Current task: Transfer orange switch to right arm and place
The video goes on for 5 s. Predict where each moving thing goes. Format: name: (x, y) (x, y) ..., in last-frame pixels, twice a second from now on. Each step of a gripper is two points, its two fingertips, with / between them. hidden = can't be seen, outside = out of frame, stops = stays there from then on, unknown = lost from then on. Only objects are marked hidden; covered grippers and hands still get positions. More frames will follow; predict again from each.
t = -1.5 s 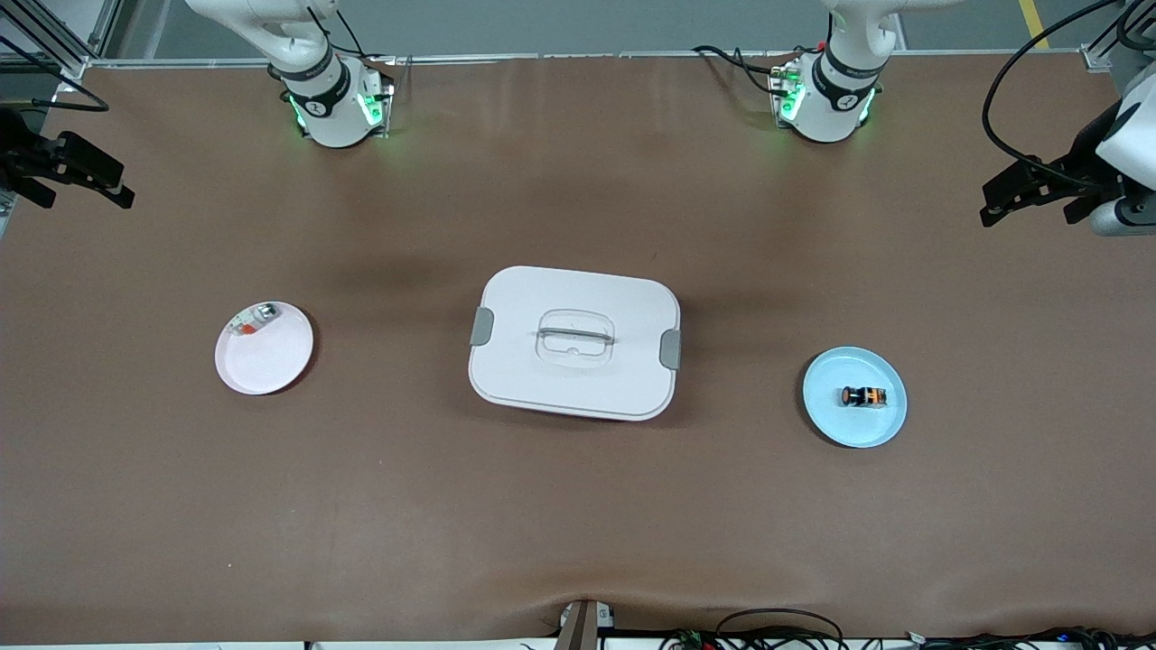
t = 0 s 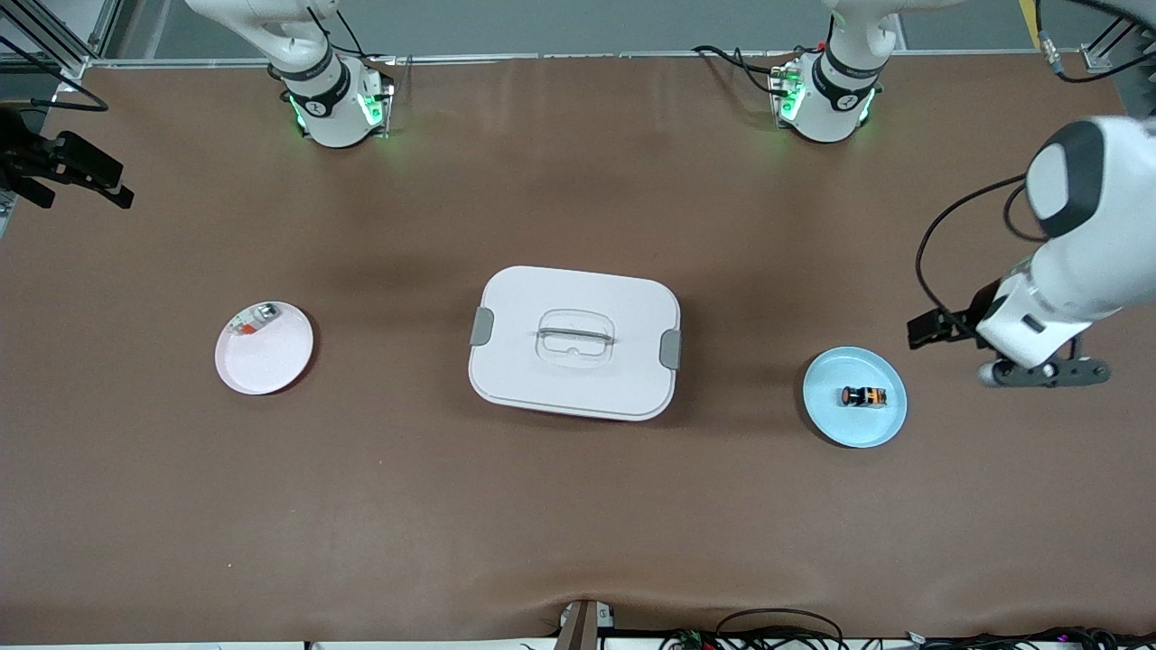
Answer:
orange and black switch: (863, 395) (863, 395) (863, 395) (863, 395) (863, 395) (871, 401) (856, 384) (778, 345) (669, 315) (625, 286) (580, 256)
robot's left gripper: (912, 345)/(974, 344) (867, 390)/(920, 391) (850, 395)/(899, 396) (841, 396)/(889, 398) (845, 395)/(882, 397) (856, 407)/(893, 408) (841, 387)/(881, 384) (757, 349)/(796, 336) (649, 319)/(681, 293) (601, 295)/(625, 259) (561, 279)/(583, 239)
robot's right gripper: (55, 201)/(128, 202) (55, 202)/(129, 202) (55, 202)/(128, 203) (55, 202)/(128, 203) (52, 202)/(126, 202) (53, 202)/(127, 202) (73, 208)/(147, 205) (176, 185)/(248, 184) (348, 153)/(415, 153) (471, 184)/(525, 185) (504, 222)/(550, 226)

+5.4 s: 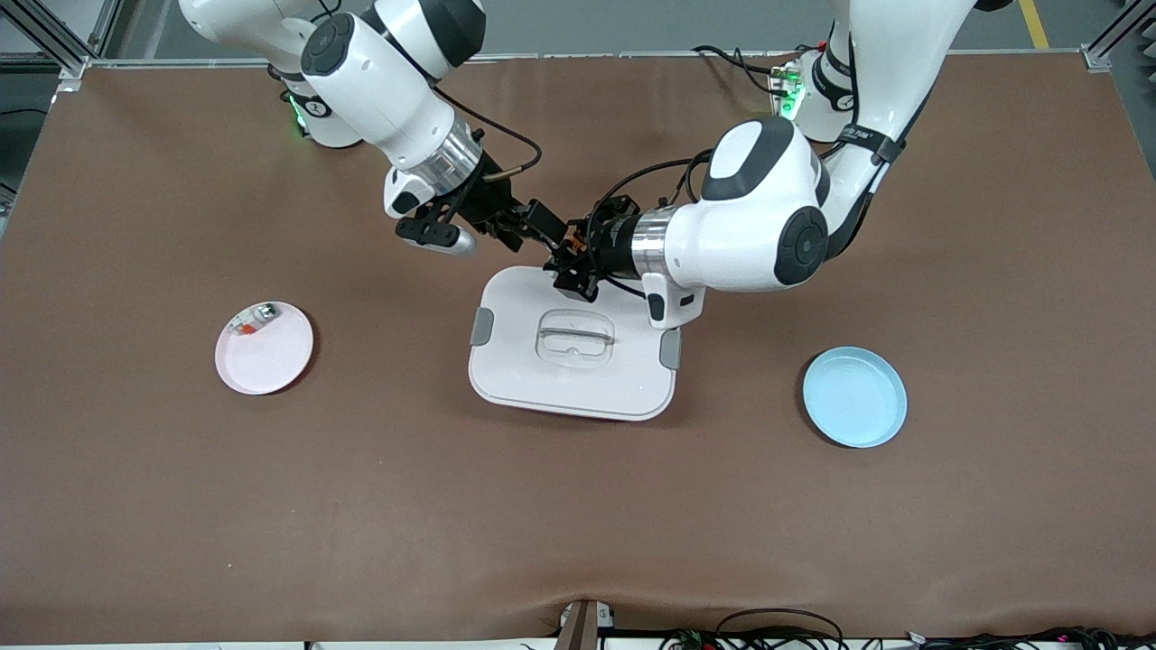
orange and black switch: (567, 247) (567, 247) (564, 246) (564, 246) (564, 246) (555, 244) (509, 229) (401, 229) (276, 270) (249, 312) (248, 333)
robot's left gripper: (548, 268)/(569, 228) (547, 268)/(568, 228) (545, 267)/(566, 227) (545, 271)/(566, 231) (544, 273)/(566, 229) (547, 282)/(574, 228) (644, 354)/(666, 297) (734, 390)/(767, 341) (829, 391)/(879, 354) (924, 347)/(988, 321) (944, 290)/(1016, 272)
robot's right gripper: (520, 248)/(564, 256) (536, 240)/(579, 247) (547, 242)/(591, 249) (560, 248)/(587, 253) (565, 249)/(585, 252) (561, 243)/(581, 247) (509, 213)/(534, 213) (393, 210)/(420, 204) (255, 260)/(279, 245) (225, 319)/(244, 300) (224, 355)/(237, 334)

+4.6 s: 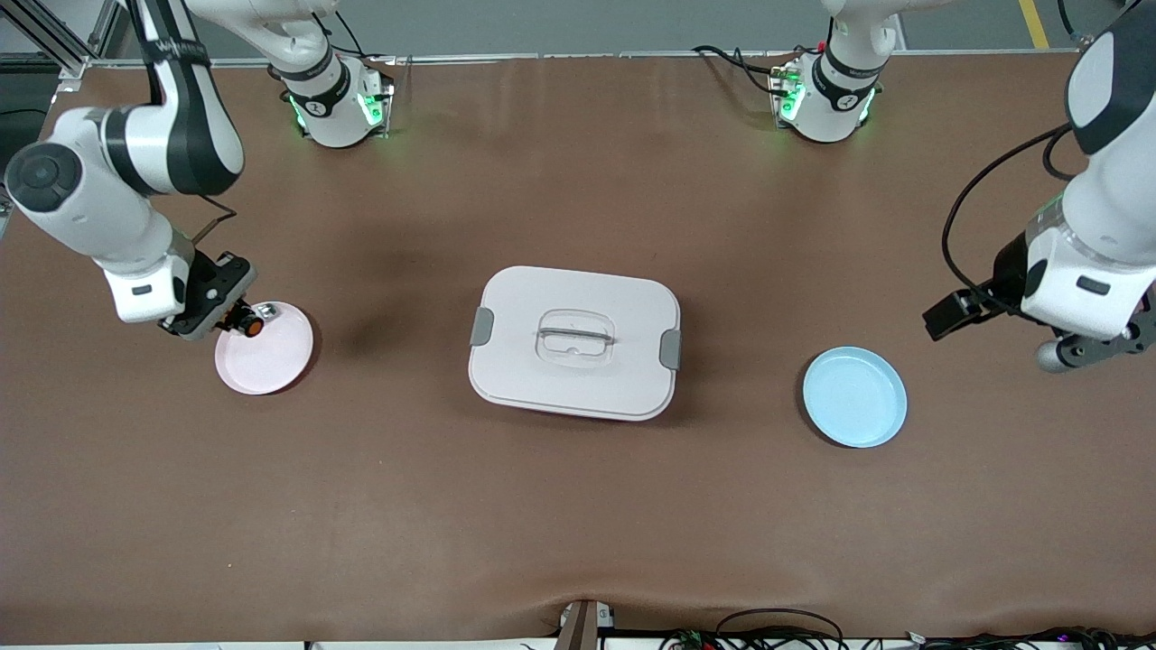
orange and black switch: (246, 323) (249, 337) (253, 350) (269, 352) stops
robot's left gripper: (934, 332)/(1003, 309) (956, 276)/(1028, 259) (946, 259)/(1018, 244) (938, 262)/(1009, 248) (938, 265)/(1008, 251) (938, 265)/(1008, 251) (938, 266)/(1008, 252) (938, 264)/(1010, 252) (939, 258)/(1014, 257) (949, 255)/(1026, 257) (962, 253)/(1040, 256)
robot's right gripper: (224, 328)/(242, 309) (225, 360)/(236, 340) (236, 362)/(244, 342) (253, 363)/(260, 343) (257, 362)/(264, 343) (255, 363)/(262, 342) (242, 378)/(259, 335) (222, 360)/(260, 323) (197, 331)/(250, 316) (155, 288)/(215, 285) (85, 256)/(156, 256)

